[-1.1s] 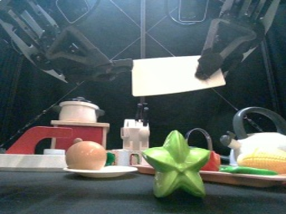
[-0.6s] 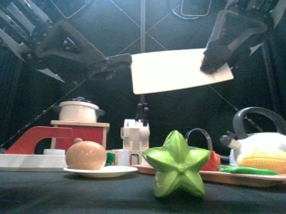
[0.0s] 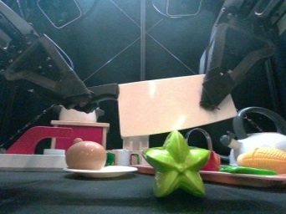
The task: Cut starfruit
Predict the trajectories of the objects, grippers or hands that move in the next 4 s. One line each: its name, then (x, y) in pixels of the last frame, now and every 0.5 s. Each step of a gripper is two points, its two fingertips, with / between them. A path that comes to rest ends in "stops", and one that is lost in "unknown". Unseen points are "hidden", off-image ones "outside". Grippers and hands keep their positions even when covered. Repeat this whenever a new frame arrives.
toy cleaver with black handle: (165, 104) (164, 98) (164, 100) (163, 109) (160, 121) (158, 133) (157, 143) (156, 138) (156, 121)
green toy starfruit: (177, 166) (177, 166) (177, 166) (177, 166) (178, 167) (178, 167) (187, 171) (196, 178) (189, 180)
left gripper: (91, 105)/(88, 109) (83, 98)/(82, 105) (84, 100)/(82, 106) (83, 105)/(81, 111) (80, 113)/(79, 119) (77, 122)/(76, 127) (74, 127)/(74, 132) (72, 122)/(73, 128) (72, 111)/(73, 117)
right gripper: (206, 108)/(209, 106) (207, 102)/(210, 101) (207, 106)/(210, 104) (206, 116)/(209, 113) (206, 131)/(208, 127) (205, 145)/(207, 141) (203, 156)/(206, 151) (203, 151)/(206, 147) (203, 136)/(206, 132)

